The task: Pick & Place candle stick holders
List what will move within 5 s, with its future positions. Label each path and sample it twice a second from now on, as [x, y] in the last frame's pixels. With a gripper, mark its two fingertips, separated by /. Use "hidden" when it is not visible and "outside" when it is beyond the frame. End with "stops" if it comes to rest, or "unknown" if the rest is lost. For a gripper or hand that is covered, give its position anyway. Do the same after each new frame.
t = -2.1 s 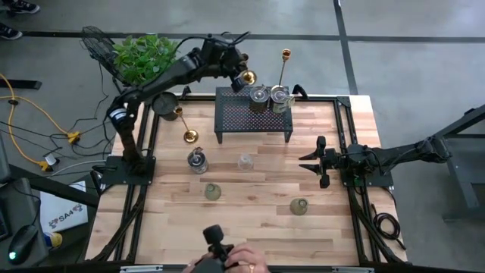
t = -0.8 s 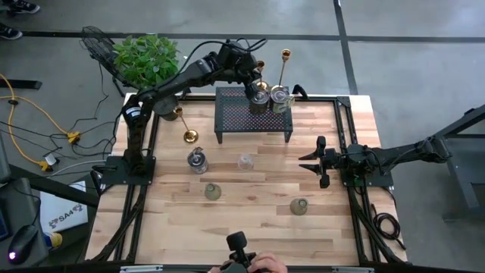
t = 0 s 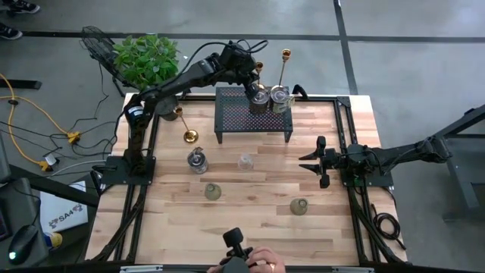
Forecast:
robot's left gripper: [258, 76]/[258, 77] [258, 77]/[258, 77] [258, 78]/[259, 79] [258, 79]/[258, 79] [258, 79]/[258, 79] [258, 79]/[258, 79] [254, 81]/[256, 84] [242, 85]/[244, 88] [229, 94]/[230, 97] [211, 111]/[212, 114] [193, 134]/[196, 137]

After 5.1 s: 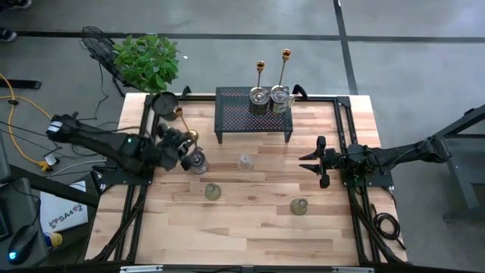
robot's left gripper: [192, 136]/[194, 139] [185, 138]/[190, 142] [178, 133]/[188, 140] [177, 132]/[187, 138] [183, 127]/[193, 133] [187, 123]/[196, 129] [188, 125]/[197, 130] [178, 123]/[188, 126] [178, 118]/[189, 121] [184, 116]/[191, 119] [188, 118]/[190, 119]

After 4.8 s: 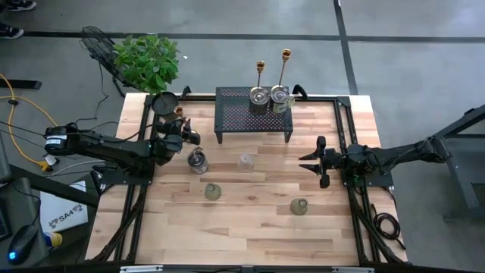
tall gold candlestick holder: [186, 126] [188, 123] [190, 112] [199, 92] [224, 74] [232, 75] stops
robot's left gripper: [187, 117]/[190, 119] [190, 119]/[191, 119] [193, 107]/[193, 107] [200, 81]/[200, 81] [227, 67]/[227, 67] [237, 67]/[237, 67] [236, 69]/[236, 69] [236, 70]/[236, 70] [236, 70]/[236, 70] stops

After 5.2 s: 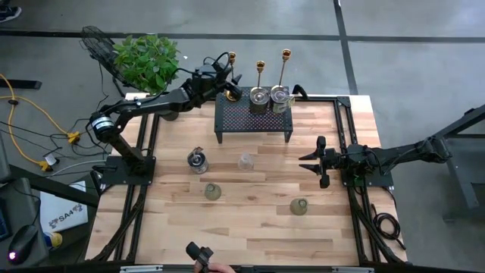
robot's left gripper: [232, 68]/[240, 74] [231, 70]/[241, 79] [223, 96]/[230, 107] [202, 129]/[211, 138] [191, 150]/[201, 158] [183, 156]/[194, 163] [182, 156]/[193, 161] [185, 152]/[192, 155] [186, 155]/[191, 159] [188, 156]/[192, 161] [190, 155]/[191, 157]

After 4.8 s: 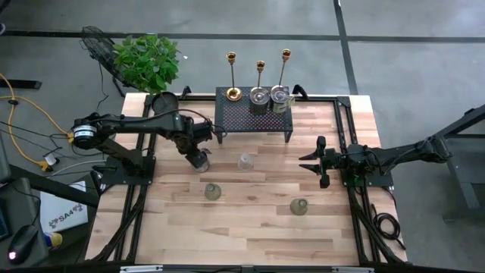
glass jar with clasp lid: [199, 160] [200, 161] [201, 162] [201, 161] [202, 161] [206, 152] [209, 143] [214, 133] [222, 120] [228, 114] [231, 110]
robot's left gripper: [189, 156]/[191, 159] [192, 155]/[193, 156] [193, 155]/[193, 155] [194, 152]/[194, 152] [195, 152]/[195, 152] [194, 149]/[194, 149] [197, 137]/[197, 137] [204, 124]/[204, 124] [213, 109]/[213, 109] [218, 104]/[218, 104] [222, 100]/[222, 100]

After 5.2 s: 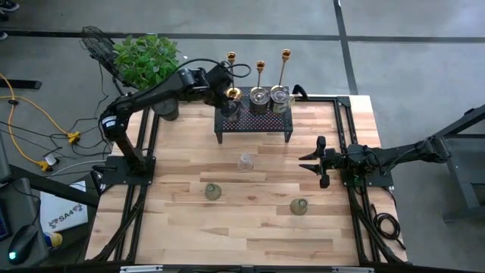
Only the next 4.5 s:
robot's left gripper: [223, 98]/[223, 98] [225, 96]/[225, 96] [225, 93]/[225, 93] [226, 92]/[226, 92] [226, 92]/[227, 93] [226, 89]/[229, 92] [227, 91]/[229, 94] [227, 108]/[227, 108] [230, 122]/[230, 122] [233, 121]/[233, 121]

